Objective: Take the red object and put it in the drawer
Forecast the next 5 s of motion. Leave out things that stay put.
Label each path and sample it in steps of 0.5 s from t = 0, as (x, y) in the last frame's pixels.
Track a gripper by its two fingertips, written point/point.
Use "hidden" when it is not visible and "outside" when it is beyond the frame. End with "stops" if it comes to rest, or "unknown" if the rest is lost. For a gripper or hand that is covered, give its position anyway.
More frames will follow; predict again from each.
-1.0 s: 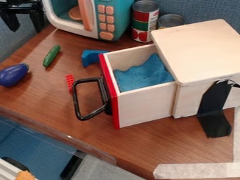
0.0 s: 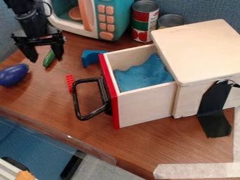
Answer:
red toy brick: (70, 83) (70, 83) (70, 83) (70, 83) (70, 83) (71, 82) (66, 71) (69, 55) (105, 44) (134, 43) (140, 68)
black robot gripper: (34, 62)/(60, 60) (53, 70)/(79, 69) (60, 76)/(87, 75) (60, 79)/(86, 77) (60, 82)/(83, 80) (65, 87)/(79, 85) (61, 75)/(73, 74) (65, 58)/(77, 58) (100, 46)/(113, 46) (129, 45)/(141, 46) (135, 70)/(147, 71)

